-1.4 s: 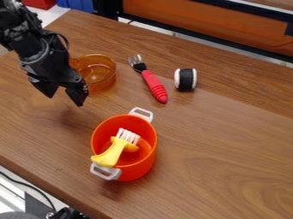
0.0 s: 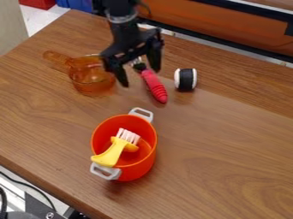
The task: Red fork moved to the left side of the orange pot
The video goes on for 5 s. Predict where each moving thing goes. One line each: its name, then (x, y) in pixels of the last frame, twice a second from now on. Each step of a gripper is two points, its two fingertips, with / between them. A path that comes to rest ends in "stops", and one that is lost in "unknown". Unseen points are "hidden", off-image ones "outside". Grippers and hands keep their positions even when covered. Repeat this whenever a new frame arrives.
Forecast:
red-handled fork: (150, 80) (150, 80) (150, 80) (150, 80) (150, 80) (147, 75) (134, 57) (94, 50) (39, 79) (44, 113) (62, 131)
black robot gripper: (126, 87)/(157, 71) (131, 89)/(157, 74) (136, 90)/(159, 77) (141, 90)/(160, 80) (146, 90)/(160, 82) (143, 87)/(157, 79) (131, 70)/(146, 60) (89, 63)/(105, 53) (33, 92)/(53, 83) (37, 127)/(57, 119) (54, 143)/(74, 134)

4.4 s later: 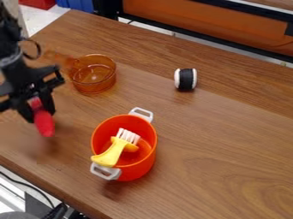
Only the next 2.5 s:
red-handled fork: (38, 108) (61, 130) (66, 135) (70, 138) stops
black robot gripper: (32, 123)/(52, 114) (53, 142)/(73, 133) (57, 145)/(78, 136) (61, 149)/(82, 138) (50, 132)/(80, 118) (39, 114)/(77, 98)

